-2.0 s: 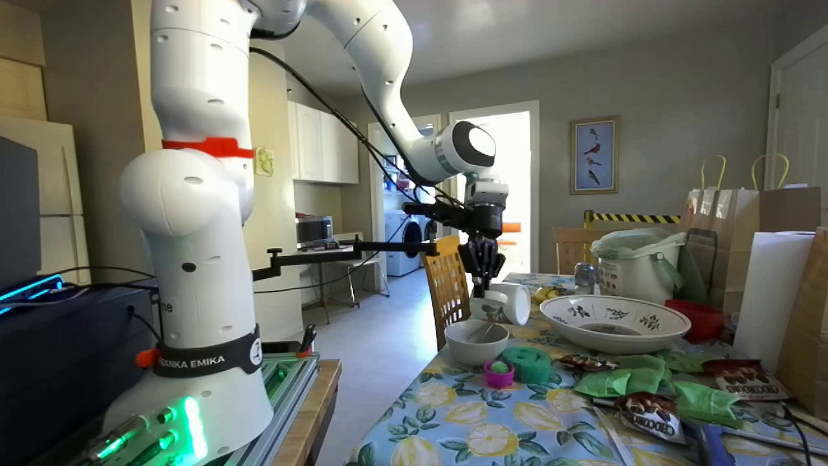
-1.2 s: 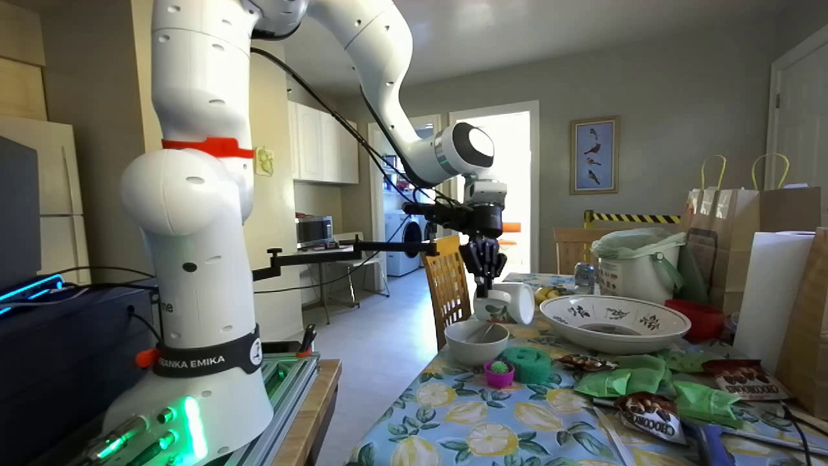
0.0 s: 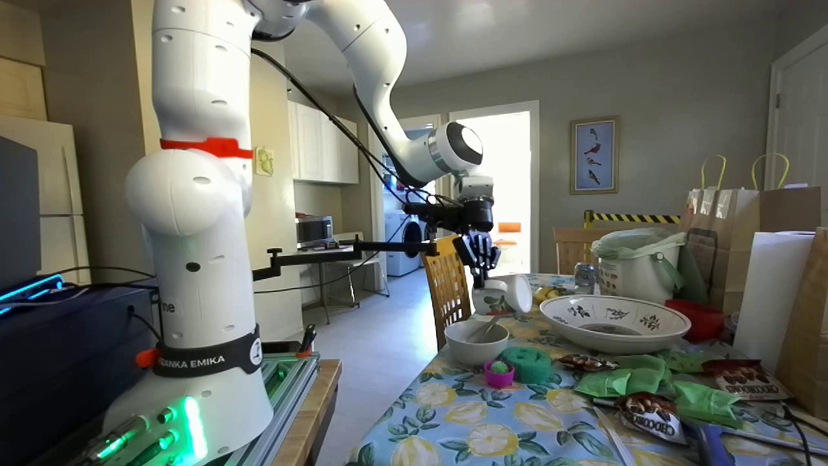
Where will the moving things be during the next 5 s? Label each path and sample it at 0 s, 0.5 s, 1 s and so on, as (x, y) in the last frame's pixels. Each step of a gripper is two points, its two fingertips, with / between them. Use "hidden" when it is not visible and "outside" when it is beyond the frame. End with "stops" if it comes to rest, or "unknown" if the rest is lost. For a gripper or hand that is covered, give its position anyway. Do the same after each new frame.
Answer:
white mug with flower print: (502, 295) (502, 291) (503, 289) (503, 290) (502, 294) (498, 295) (494, 294) (495, 293) (502, 287) (504, 280) (504, 274)
gripper: (480, 287)/(483, 288) (479, 282)/(482, 283) (480, 280)/(483, 281) (479, 280)/(483, 281) (479, 283)/(482, 284) (477, 287)/(480, 288) (471, 282)/(474, 284) (473, 279)/(476, 281) (480, 273)/(483, 275) (483, 269)/(486, 270) (483, 259)/(486, 261)

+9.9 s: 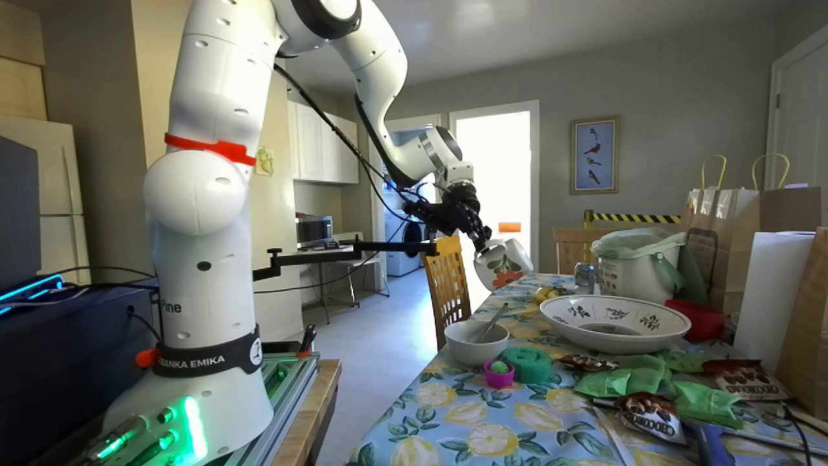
white mug with flower print: (503, 265) (503, 265) (503, 264) (504, 264) (514, 263) (513, 262) (508, 262) (507, 264) (515, 261) (526, 257) (532, 250)
gripper: (481, 249)/(484, 250) (481, 248)/(484, 250) (482, 248)/(485, 250) (484, 249)/(487, 251) (495, 251)/(498, 253) (494, 250)/(497, 252) (490, 252)/(493, 253) (485, 259)/(488, 260) (494, 262)/(497, 262) (500, 263)/(503, 262) (505, 255)/(509, 253)

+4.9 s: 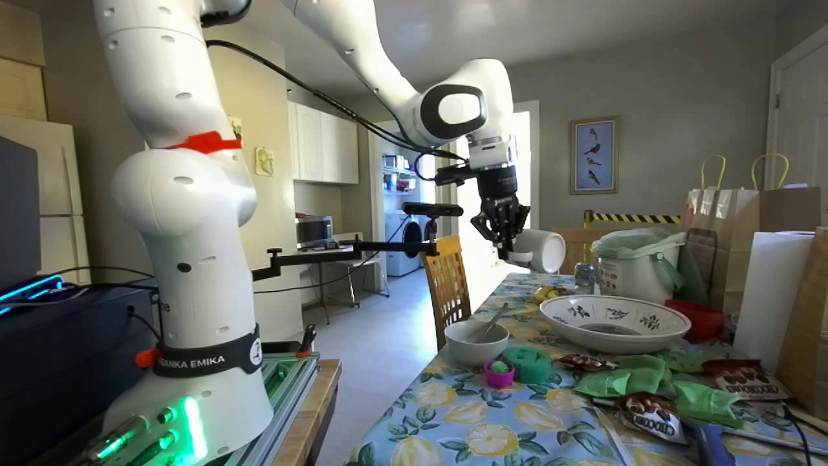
white mug with flower print: (534, 250) (525, 250) (522, 256) (529, 268) (534, 279) (534, 283) (540, 295) (547, 308) (549, 317) (545, 327) (538, 346)
gripper: (505, 258)/(509, 257) (497, 252)/(501, 251) (485, 261)/(489, 260) (492, 273)/(497, 272) (495, 286)/(499, 285) (494, 288)/(499, 287) (498, 295)/(503, 294) (497, 304)/(503, 303) (501, 302)/(507, 303) (499, 316)/(505, 317) (491, 341)/(497, 342)

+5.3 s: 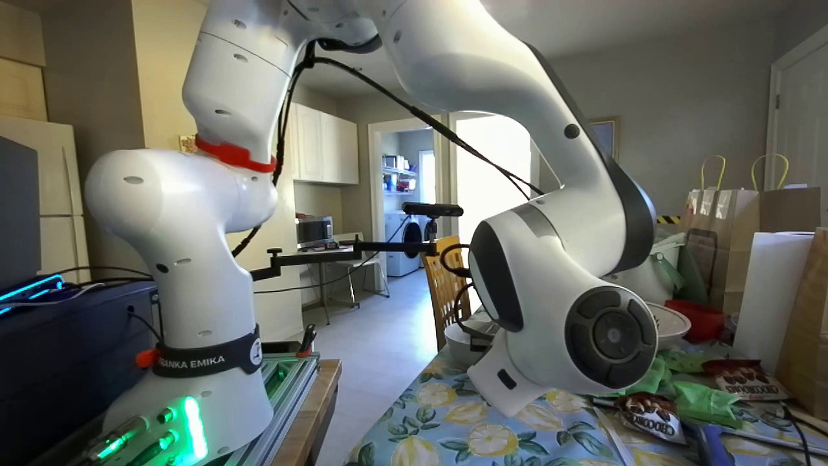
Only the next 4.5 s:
gripper: (498, 346)/(504, 346) (501, 359)/(506, 359) (492, 364)/(498, 365) (491, 364)/(496, 365) (492, 370)/(498, 371) (491, 370)/(499, 372) (480, 371)/(517, 381) (496, 367)/(555, 384) (481, 288)/(539, 299) (479, 277)/(537, 288)

